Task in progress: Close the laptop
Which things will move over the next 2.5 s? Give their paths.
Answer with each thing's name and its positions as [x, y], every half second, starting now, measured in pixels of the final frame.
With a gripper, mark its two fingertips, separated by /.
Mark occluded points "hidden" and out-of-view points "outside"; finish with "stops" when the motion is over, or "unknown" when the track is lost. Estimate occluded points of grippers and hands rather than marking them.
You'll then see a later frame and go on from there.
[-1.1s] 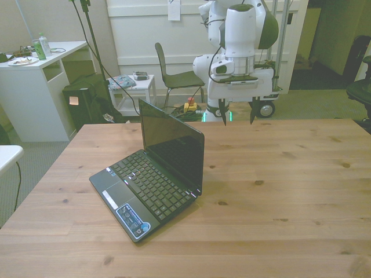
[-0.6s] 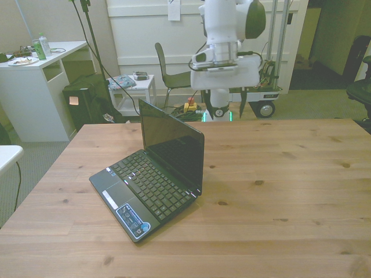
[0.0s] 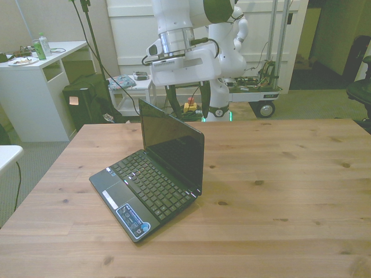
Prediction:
black laptop: [155, 172] [155, 172] [155, 172] [152, 175] [146, 183] [143, 190]
gripper: [180, 118]/[203, 118] [183, 117]/[199, 118] [183, 119]/[190, 120] [160, 120]/[161, 120] [129, 124]/[129, 124] [114, 160]/[114, 160]

